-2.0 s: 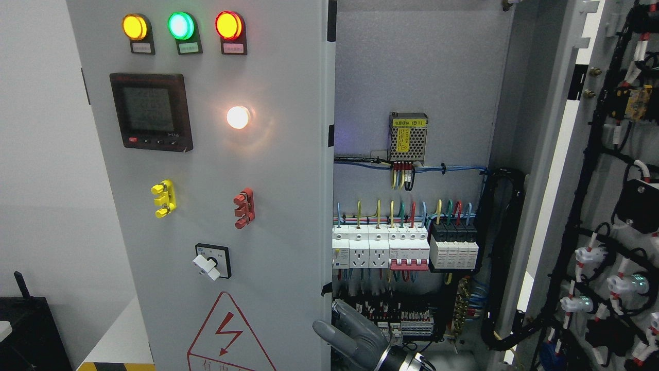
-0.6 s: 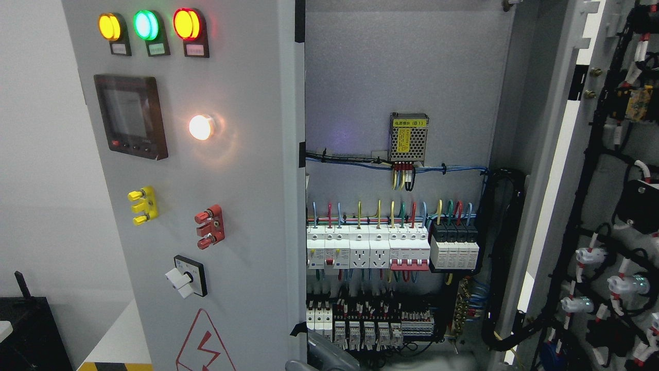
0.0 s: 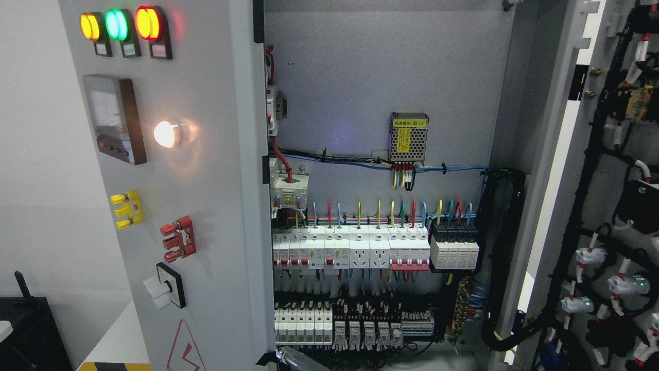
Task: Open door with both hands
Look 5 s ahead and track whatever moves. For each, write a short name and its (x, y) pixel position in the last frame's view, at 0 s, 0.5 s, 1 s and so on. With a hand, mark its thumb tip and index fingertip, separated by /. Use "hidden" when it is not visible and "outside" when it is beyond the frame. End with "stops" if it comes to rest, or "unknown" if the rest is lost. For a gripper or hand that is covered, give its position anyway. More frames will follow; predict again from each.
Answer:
grey cabinet door with meter and indicator lights: (179, 178) (163, 179) (144, 180) (123, 182) (105, 183) (91, 186) (79, 189) (67, 193) stops
right robot hand: (257, 370)/(270, 350) (237, 370)/(247, 361) outside outside outside outside outside outside outside outside outside

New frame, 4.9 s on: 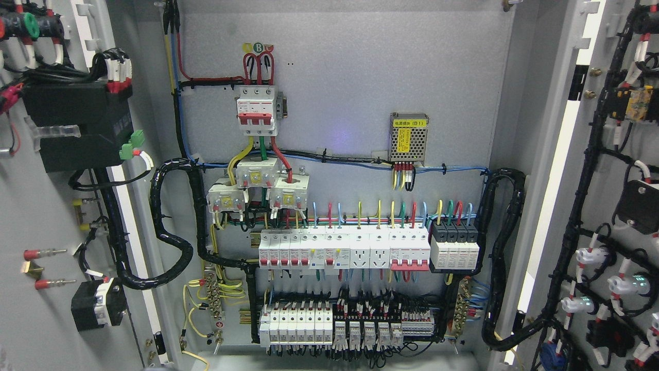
right robot hand: outside (215, 370)/(213, 350) (269, 370)/(269, 339) (299, 370)/(301, 353) (314, 370)/(317, 365) outside outside outside outside outside outside

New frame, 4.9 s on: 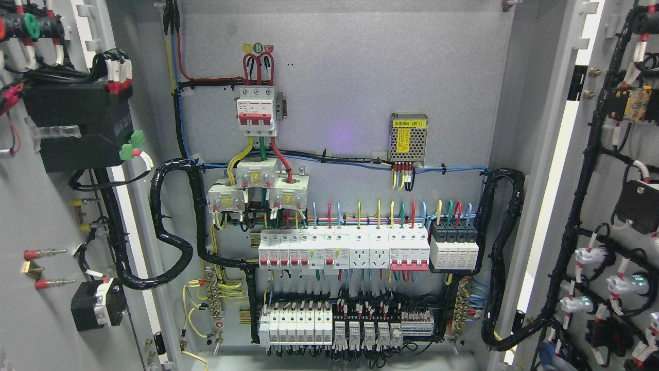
grey cabinet door with meter and indicator lights: (64, 194) (61, 195) (58, 197) (55, 198) (52, 200) (49, 201) stops

